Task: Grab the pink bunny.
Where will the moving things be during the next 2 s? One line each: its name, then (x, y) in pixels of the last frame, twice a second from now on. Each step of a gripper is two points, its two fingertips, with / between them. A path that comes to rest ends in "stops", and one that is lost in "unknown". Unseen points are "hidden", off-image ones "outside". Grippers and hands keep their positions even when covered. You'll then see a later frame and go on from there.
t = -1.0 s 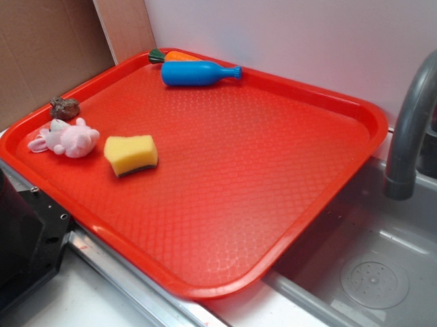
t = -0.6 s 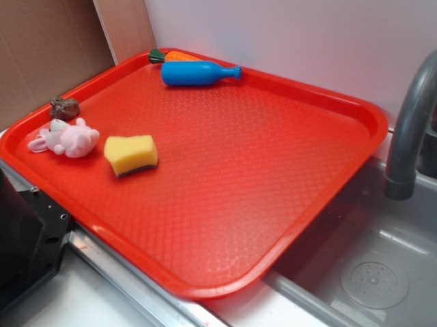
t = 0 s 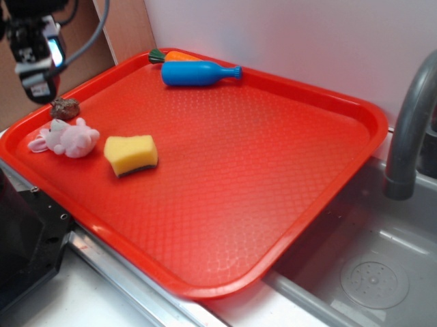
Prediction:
pink plush bunny: (67, 139) (67, 140) (66, 146) (69, 92) (72, 3)
robot's right gripper: (59, 64)/(56, 91) (79, 112)/(64, 144) (82, 145)/(68, 175) (88, 92)/(86, 113) (88, 1)/(105, 12)

